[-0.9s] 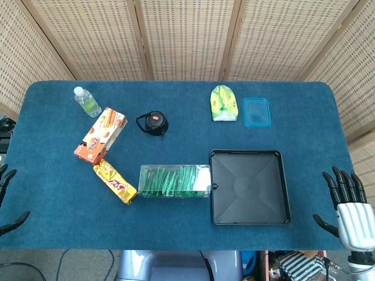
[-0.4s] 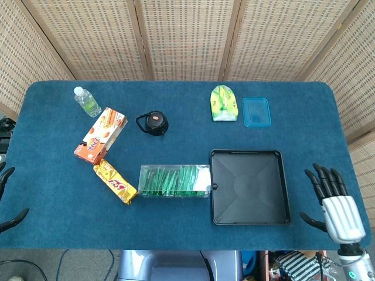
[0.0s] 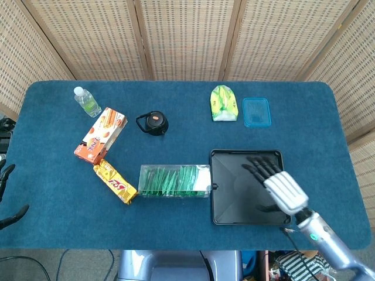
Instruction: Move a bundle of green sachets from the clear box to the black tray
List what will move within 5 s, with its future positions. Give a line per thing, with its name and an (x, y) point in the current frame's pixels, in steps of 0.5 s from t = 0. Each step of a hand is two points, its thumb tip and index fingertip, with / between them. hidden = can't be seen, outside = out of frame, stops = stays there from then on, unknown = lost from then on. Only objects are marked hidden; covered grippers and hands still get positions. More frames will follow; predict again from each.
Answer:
clear box with hinged lid: (175, 181) (175, 181) (175, 181) (175, 180) (173, 180) (174, 172) stops
left robot hand: (28, 205)/(15, 164) (28, 201)/(14, 161) (29, 200)/(16, 159) (29, 199)/(15, 159) (27, 198)/(12, 157) (25, 197)/(9, 156) (26, 197)/(10, 156) (27, 197)/(13, 156) stops
right robot hand: (257, 207)/(243, 165) (213, 198)/(193, 164) (190, 196)/(170, 163) (186, 195)/(169, 168) (181, 179)/(167, 157) (192, 161)/(183, 139) (193, 156)/(179, 123) (184, 168)/(168, 142) (177, 179)/(163, 164) (176, 183)/(163, 171) (176, 184)/(163, 173)

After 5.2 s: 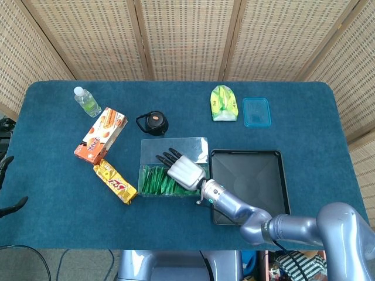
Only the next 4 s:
bundle of green sachets: (170, 181) (169, 181) (166, 181) (165, 180) (175, 175) (195, 173) (229, 185) (249, 192) (249, 193)
left robot hand: (28, 197)/(13, 156) (28, 197)/(13, 156) (28, 197)/(13, 156) (28, 197)/(13, 156) (28, 198)/(13, 157) (28, 200)/(13, 159) (29, 201)/(16, 160) (31, 203)/(18, 162) (33, 205)/(22, 164)
right robot hand: (177, 184)/(164, 174) (175, 183)/(165, 174) (172, 181)/(166, 174) (171, 177)/(166, 171) (182, 172)/(176, 163) (204, 170)/(198, 162) (239, 182)/(234, 174) (272, 180)/(254, 148) (298, 203)/(302, 160)

